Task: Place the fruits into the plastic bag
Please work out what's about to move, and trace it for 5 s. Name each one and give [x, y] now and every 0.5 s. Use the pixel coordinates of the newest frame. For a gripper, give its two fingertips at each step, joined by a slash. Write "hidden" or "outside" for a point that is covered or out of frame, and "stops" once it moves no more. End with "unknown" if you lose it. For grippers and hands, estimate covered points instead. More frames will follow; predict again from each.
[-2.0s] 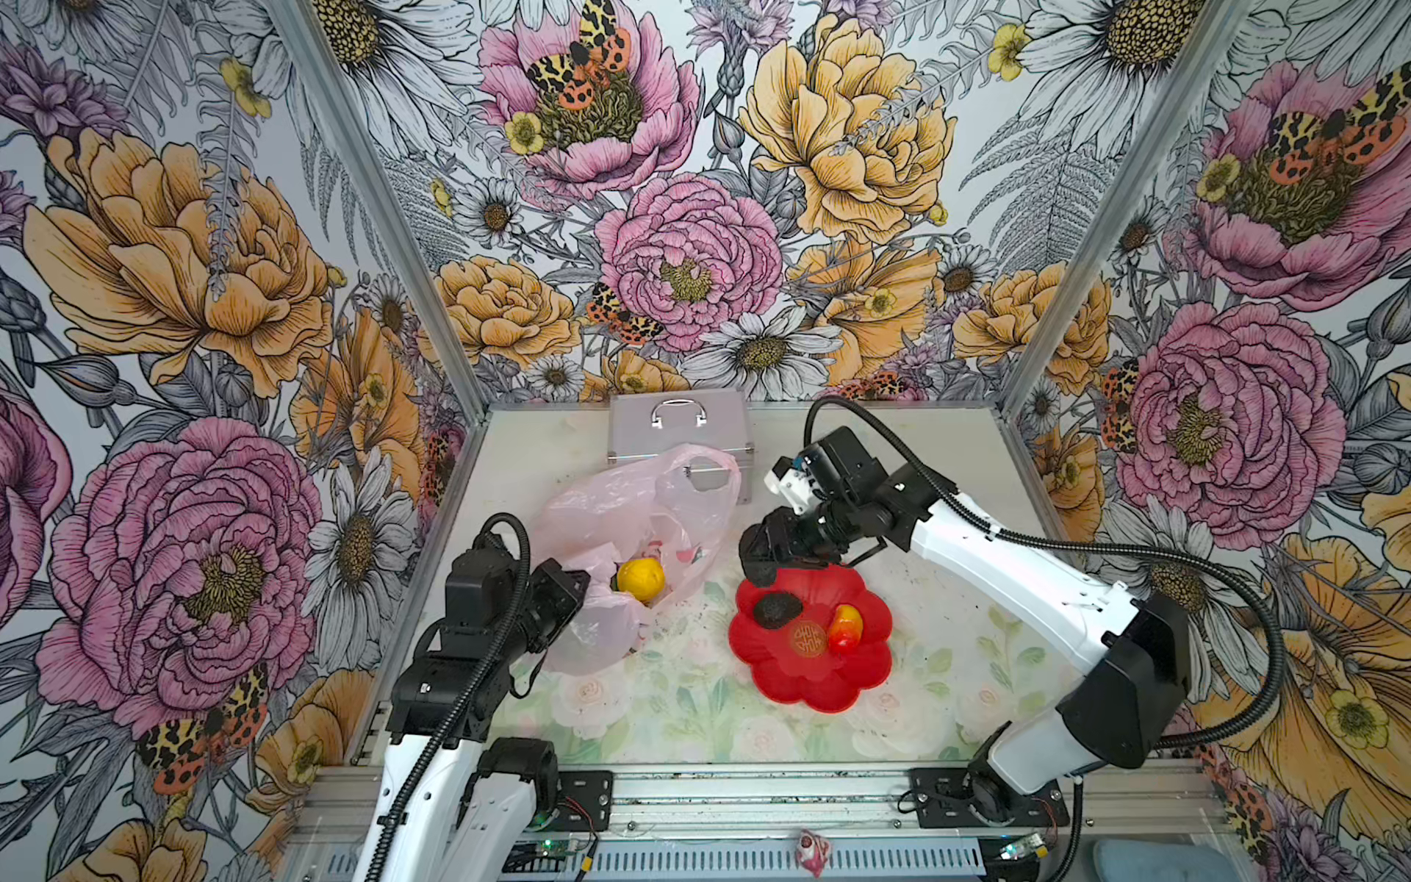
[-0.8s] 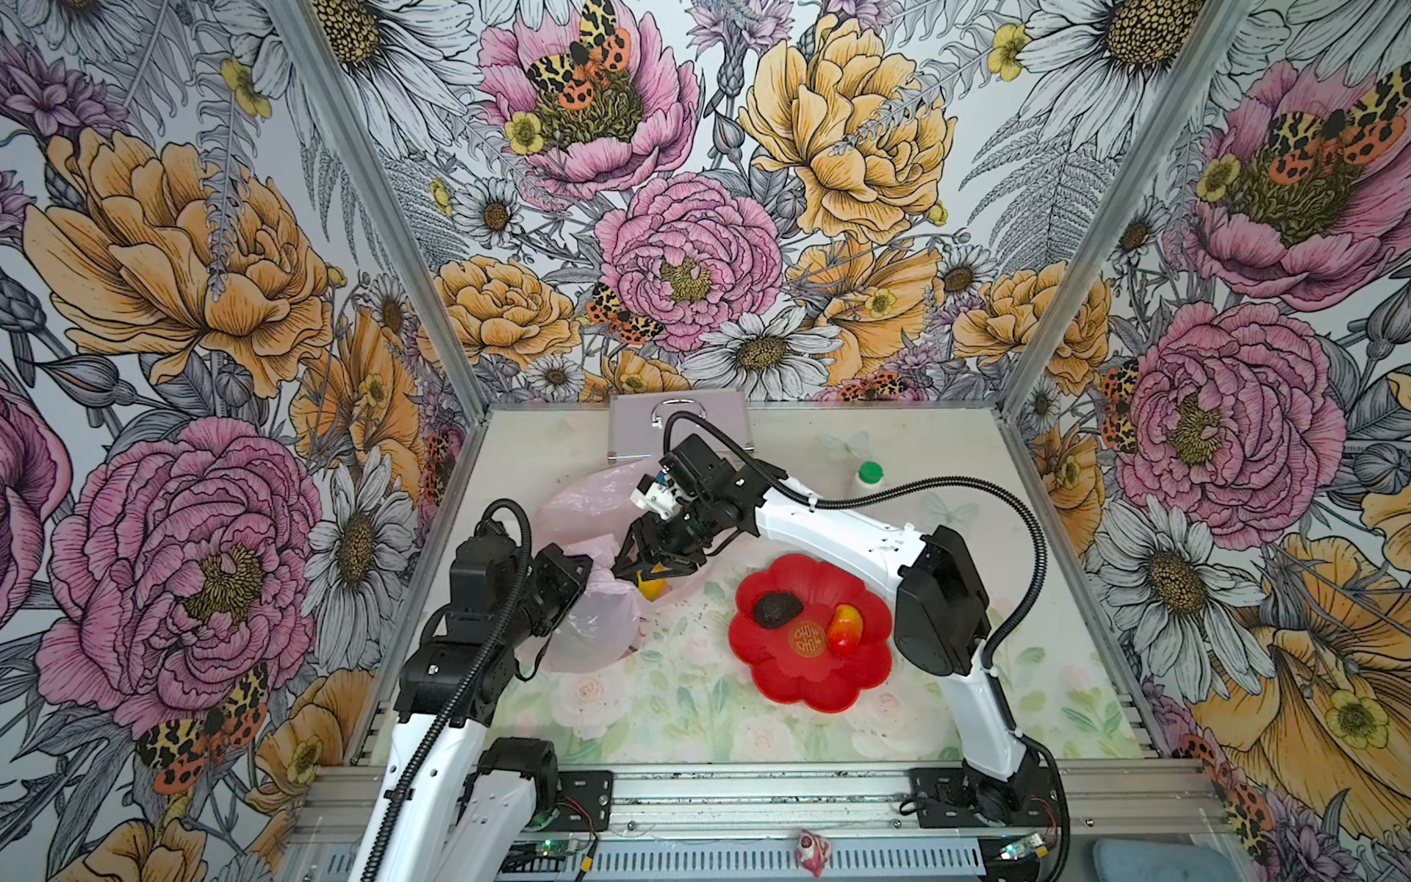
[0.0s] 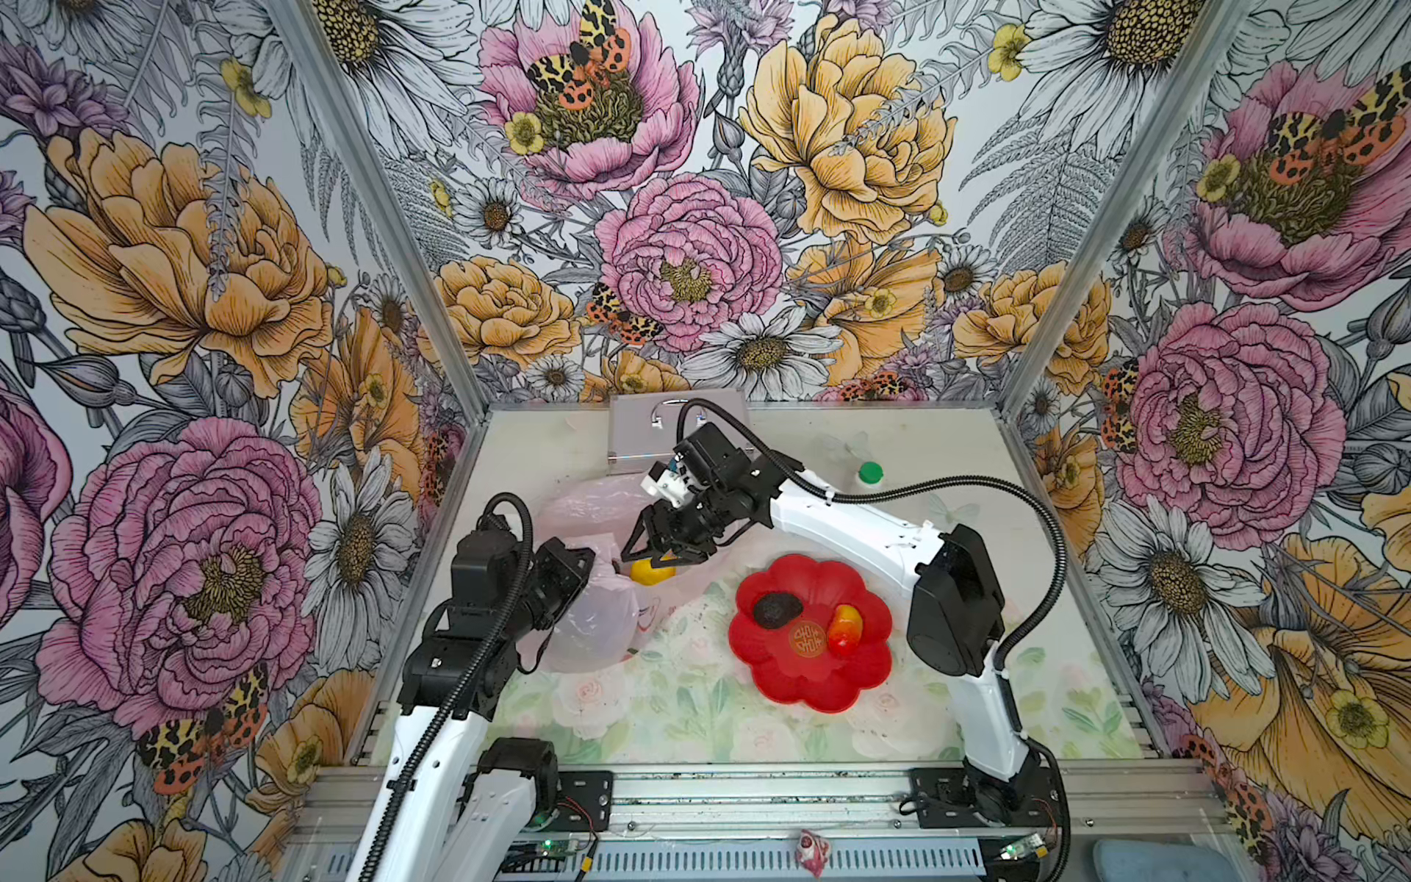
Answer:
dark avocado: [776, 609] [776, 609] [776, 609] [776, 609] [778, 610] [788, 619] [795, 623] [794, 620] [792, 617] [766, 572] [724, 515]
robot's right gripper: [625, 556]/[652, 563] [703, 514]/[746, 500] [758, 602]/[791, 558] [767, 623]/[796, 581] [765, 628]/[794, 590] [773, 626]/[796, 599] [803, 605]/[826, 589] [788, 628]/[832, 602] [781, 630]/[818, 608] [778, 605]/[817, 590] [702, 513]/[737, 518]

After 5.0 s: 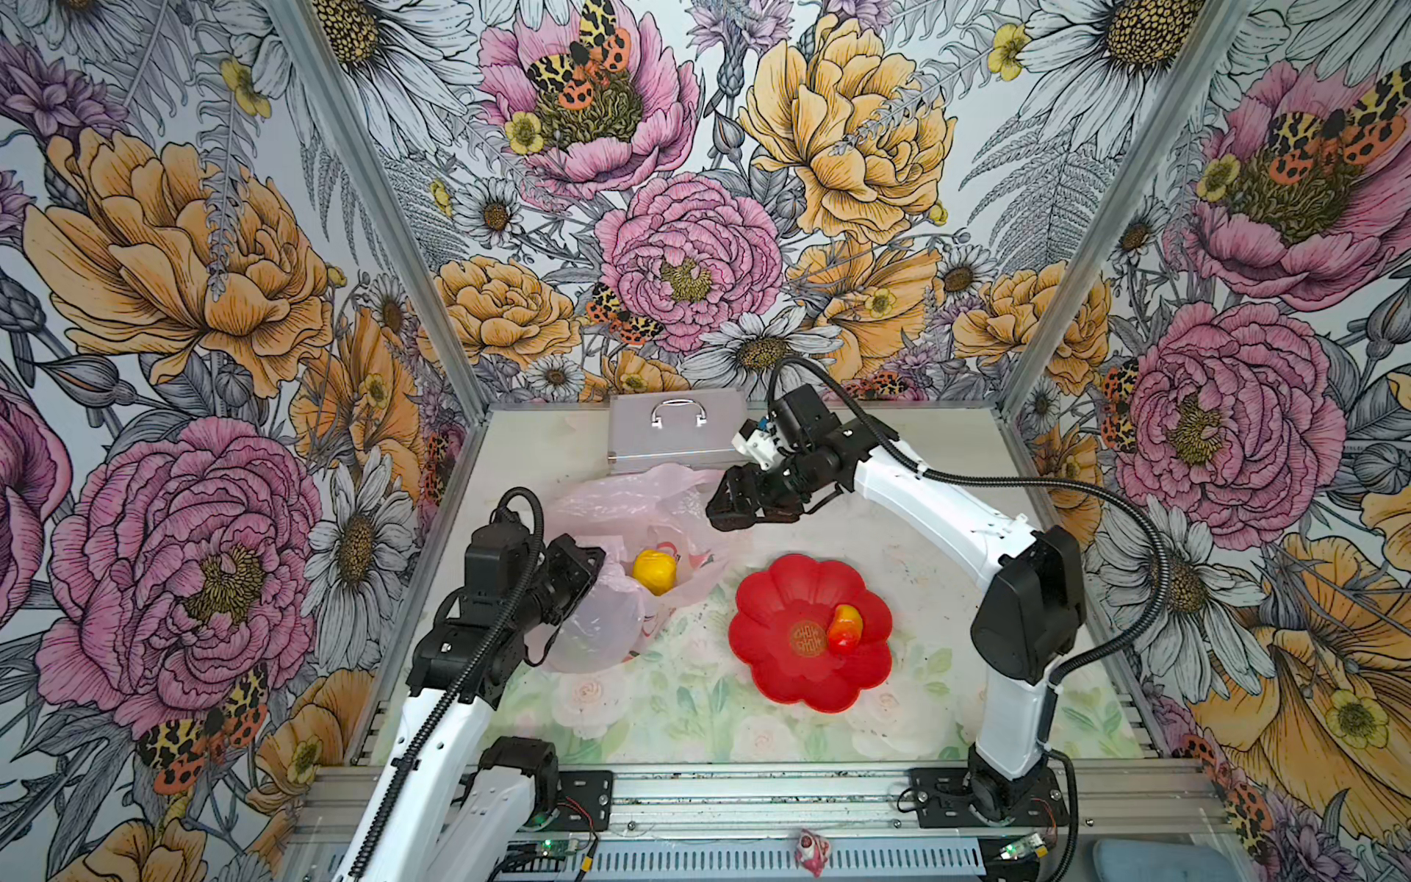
dark avocado: [730, 512] [649, 561] [636, 564] [635, 572] [645, 588] stops
red-orange mango: [844, 628] [844, 628] [844, 628] [844, 628] [844, 628] [844, 628] [843, 630] [836, 633] [814, 613] [711, 550] [644, 549]
robot's right gripper: [710, 515]/[745, 521] [622, 568]/[658, 572] [589, 597]/[625, 599] [585, 597]/[629, 601] [612, 565]/[656, 566] [775, 558]/[828, 563] [814, 624]/[867, 625] [810, 633]/[850, 632] [808, 622]/[833, 622] [698, 514]/[718, 518] [616, 591]/[637, 594]

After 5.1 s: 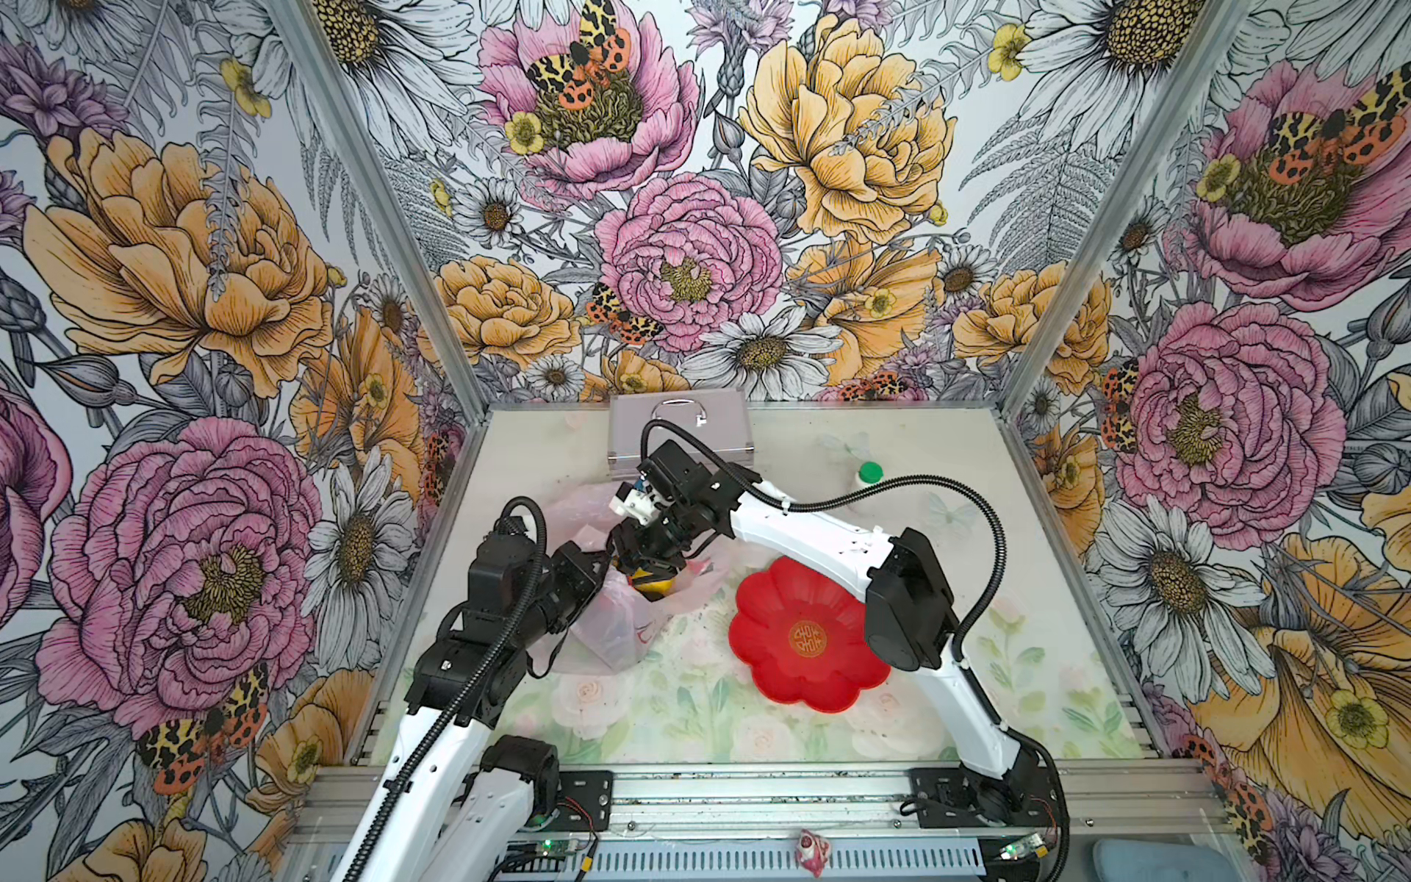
pink plastic bag: [633, 564] [636, 563] [639, 562] [638, 562] [636, 561] [627, 548] [624, 525] [672, 529] [680, 550] stops
dark avocado: [648, 593] [649, 594] [650, 595] [646, 593] [641, 590] [637, 589] hidden hidden [712, 584] stops
red-orange mango: [633, 556] [632, 566] [631, 576] [628, 576] [623, 576] [612, 564] [600, 538] hidden [703, 567] stops
yellow lemon: [653, 578] [653, 576] [653, 573] [653, 572] [652, 571] [643, 558] [626, 527] hidden [725, 540] stops
robot's left gripper: [608, 557]/[609, 556] [605, 554]/[606, 553] [607, 555]/[607, 554] [599, 555]/[600, 553] [593, 559]/[594, 558] [576, 559]/[576, 558] [541, 463]/[542, 462] [563, 468]/[564, 467] [538, 481]/[582, 441] [471, 569]/[527, 523] [444, 606]/[497, 558]
robot's right gripper: [597, 578]/[624, 583] [606, 557]/[637, 566] [706, 462]/[735, 468] [730, 500]/[761, 490] [717, 484]/[740, 476] [726, 468]/[727, 467] [724, 351]/[725, 351] [736, 387]/[737, 387] [772, 381]/[815, 388] [943, 433]/[1001, 453] [946, 537]/[1001, 552]

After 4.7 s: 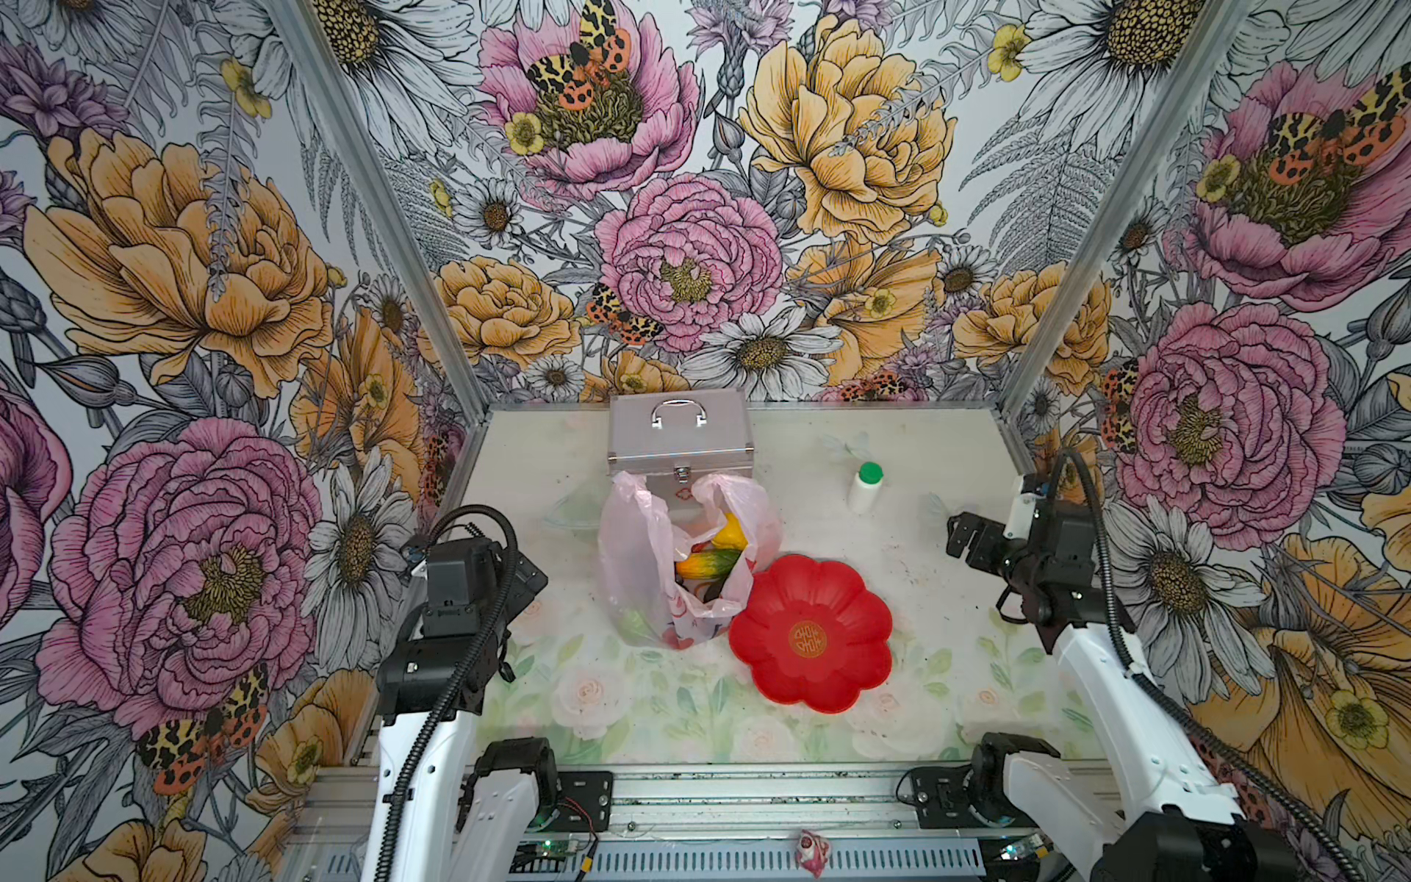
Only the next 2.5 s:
robot's left gripper: [468, 611]/[521, 561] [443, 591]/[498, 546] [465, 565]/[519, 532] [504, 527]/[560, 509] [515, 521]/[571, 507] [516, 521]/[571, 507]
robot's right gripper: [950, 518]/[1006, 536] [941, 525]/[994, 538] [937, 517]/[990, 527] [922, 514]/[975, 519] stops

